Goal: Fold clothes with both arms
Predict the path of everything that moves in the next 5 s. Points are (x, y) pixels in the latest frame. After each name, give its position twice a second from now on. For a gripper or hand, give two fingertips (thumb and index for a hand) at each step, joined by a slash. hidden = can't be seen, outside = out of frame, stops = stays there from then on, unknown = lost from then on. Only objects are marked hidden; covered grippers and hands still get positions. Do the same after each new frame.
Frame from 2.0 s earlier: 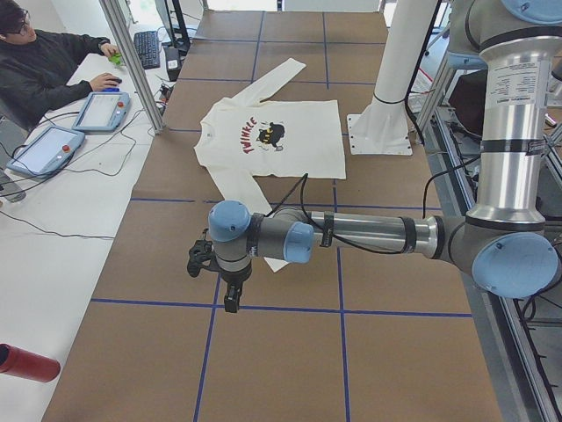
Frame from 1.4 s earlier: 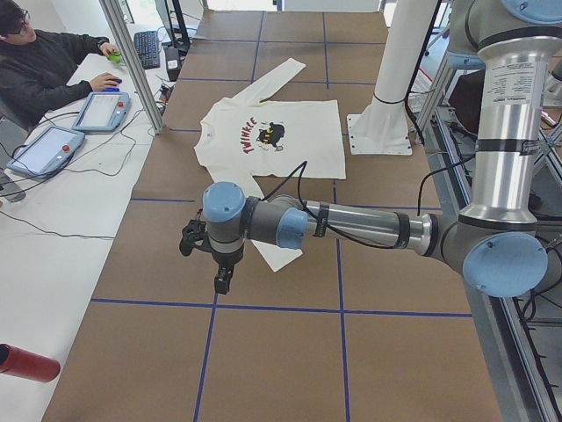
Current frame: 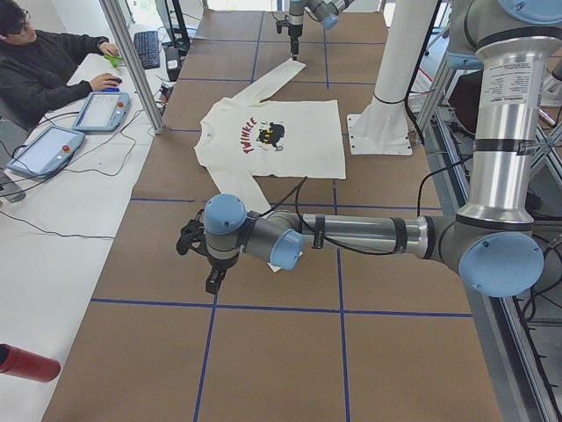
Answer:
robot's right gripper: (294, 60)/(293, 53) (296, 66)/(295, 57) (297, 67)/(296, 58) (297, 66)/(296, 58) (296, 66)/(296, 57) (296, 64)/(296, 63) (294, 62)/(294, 62) (272, 61)/(272, 61) (243, 71)/(243, 71) (226, 107)/(226, 107) (235, 135)/(235, 134)

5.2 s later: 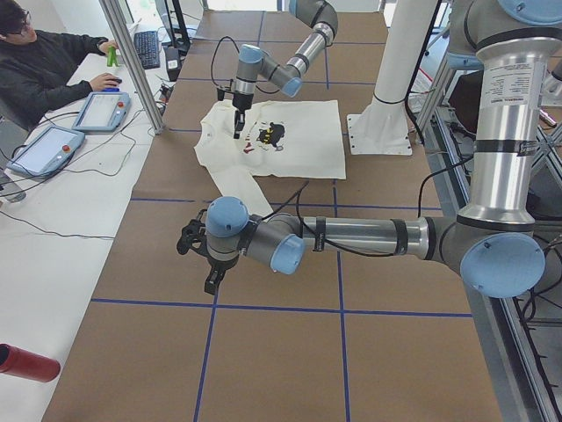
robot's left gripper: (214, 287)/(228, 259) (214, 287)/(228, 259) (215, 287)/(227, 258) (225, 275)/(229, 247) (260, 265)/(255, 239) (280, 256)/(272, 234) (285, 267)/(277, 245) (289, 269)/(281, 248) (289, 269)/(282, 250) (288, 268)/(283, 252) (287, 265)/(283, 256)
robot's right gripper: (236, 138)/(236, 137) (238, 144)/(237, 143) (241, 146)/(238, 139) (240, 125)/(242, 115) (244, 80)/(245, 70) (248, 68)/(248, 57) stops

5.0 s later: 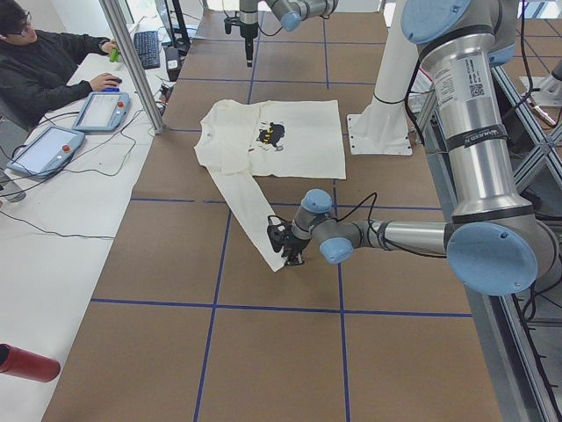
cream long-sleeve shirt: (264, 151) (264, 151) (264, 151) (264, 151) (265, 151) (265, 152) (266, 151) (266, 148) (266, 145) (267, 141) (267, 138)
human hand on the left: (115, 78)/(122, 81) (115, 78)/(122, 81) (115, 78)/(122, 81) (115, 78)/(122, 81) (115, 78)/(122, 81) (115, 78)/(122, 81) (115, 78)/(122, 81) (115, 78)/(122, 81) (111, 75)/(119, 77) (108, 72)/(115, 74) (104, 69)/(111, 70)
robot's left gripper: (287, 265)/(284, 256) (287, 265)/(284, 257) (291, 271)/(283, 250) (292, 271)/(285, 250) (291, 269)/(285, 253) (289, 262)/(287, 257) (289, 250)/(288, 249) (266, 222)/(266, 222) (234, 157)/(234, 156) (219, 99)/(219, 98) (227, 87)/(227, 86)
robot's right gripper: (250, 67)/(250, 57) (250, 67)/(250, 56) (250, 66)/(250, 56) (250, 66)/(250, 56) (250, 66)/(250, 56) (250, 65)/(249, 56) (253, 63)/(252, 53) (264, 58)/(264, 48) (272, 54)/(272, 43) stops

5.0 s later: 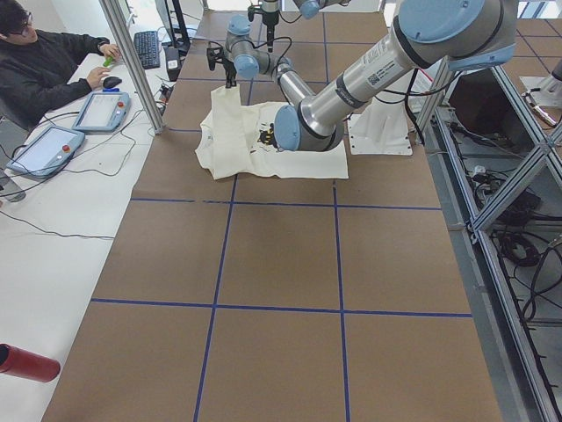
robot's left gripper: (228, 87)/(228, 87) (236, 90)/(236, 89) (240, 96)/(239, 88) (241, 109)/(242, 92) (241, 137)/(245, 119) (258, 157)/(263, 140) (270, 166)/(276, 149) (271, 164)/(277, 147) stops
robot's right gripper: (271, 52)/(272, 42) (270, 52)/(271, 42) (270, 51)/(271, 41) (270, 52)/(271, 42) (271, 57)/(273, 48) (290, 73)/(291, 64) (319, 99)/(319, 89) (330, 107)/(330, 96) (331, 108)/(331, 96) (331, 108)/(332, 98) (332, 106)/(332, 102)

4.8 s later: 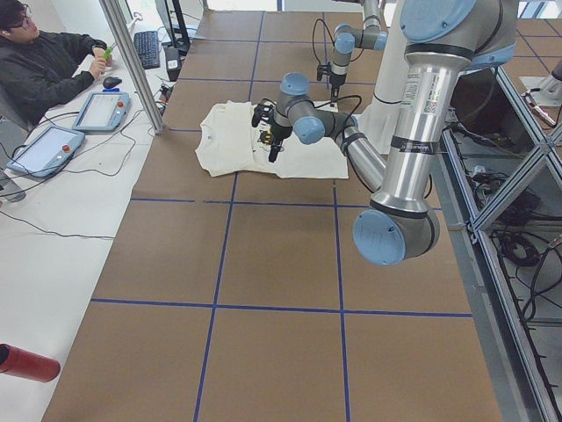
green-handled reacher tool: (109, 53) (109, 51) (107, 50) (104, 49) (103, 50) (101, 50) (91, 45) (75, 37) (59, 29) (52, 24) (50, 22)
human hand on the left: (101, 58)/(106, 60) (101, 58)/(107, 60) (100, 56)/(105, 59) (98, 55)/(104, 57) (98, 55)/(105, 58) (97, 55)/(107, 58) (90, 51)/(101, 53) (80, 44)/(89, 45) (69, 38)/(76, 36) (62, 33)/(69, 30) (60, 28)/(66, 25)
human hand on the right: (102, 55)/(111, 58) (103, 55)/(113, 58) (102, 53)/(111, 56) (99, 51)/(109, 55) (100, 52)/(110, 55) (101, 52)/(111, 55) (93, 47)/(102, 48) (78, 38)/(85, 36) (63, 28)/(69, 24) (57, 23)/(61, 18) (58, 23)/(61, 16)
robot's left gripper: (271, 161)/(277, 144) (271, 161)/(277, 144) (271, 166)/(276, 149) (300, 175)/(299, 157) (340, 172)/(333, 155) (345, 178)/(338, 163) (345, 183)/(338, 169) (344, 182)/(338, 172) (344, 180)/(340, 174) (344, 177)/(344, 176) (345, 170)/(345, 170)
robot's right gripper: (332, 107)/(332, 101) (333, 105)/(333, 103) (333, 102)/(333, 101) (328, 97)/(328, 96) (326, 95)/(326, 94) (326, 93)/(326, 92) (326, 92)/(326, 92) (325, 92)/(325, 92) (325, 92)/(325, 91) stops

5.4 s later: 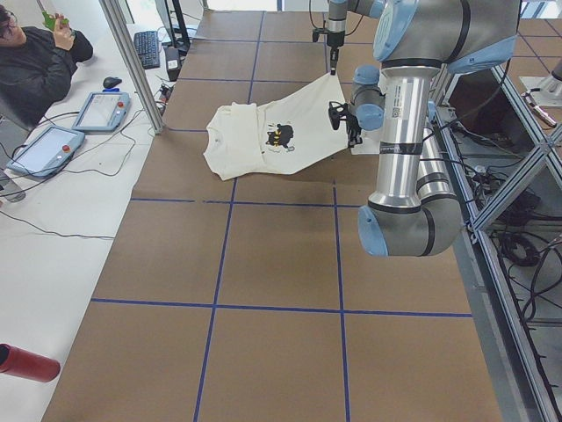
cream long-sleeve shirt: (280, 133) (288, 131) (290, 130) (281, 132) (274, 133) (271, 134) (268, 134) stops
robot's left gripper: (349, 149)/(349, 149) (360, 126)/(360, 125) (359, 121)/(358, 120) (333, 127)/(333, 127) (302, 134)/(302, 133) (279, 143)/(279, 142) (262, 153)/(262, 152) (254, 150)/(254, 149) (249, 155)/(249, 154) (247, 157)/(246, 156) (247, 156)/(243, 143)
robot's right gripper: (332, 76)/(332, 76) (349, 64)/(349, 64) (337, 61)/(337, 61) (305, 63)/(305, 63) (280, 65)/(281, 65) (265, 68)/(265, 68) (252, 73)/(253, 73) (246, 80)/(246, 80) (241, 86)/(241, 86) (241, 88)/(241, 87) (245, 89)/(248, 85)

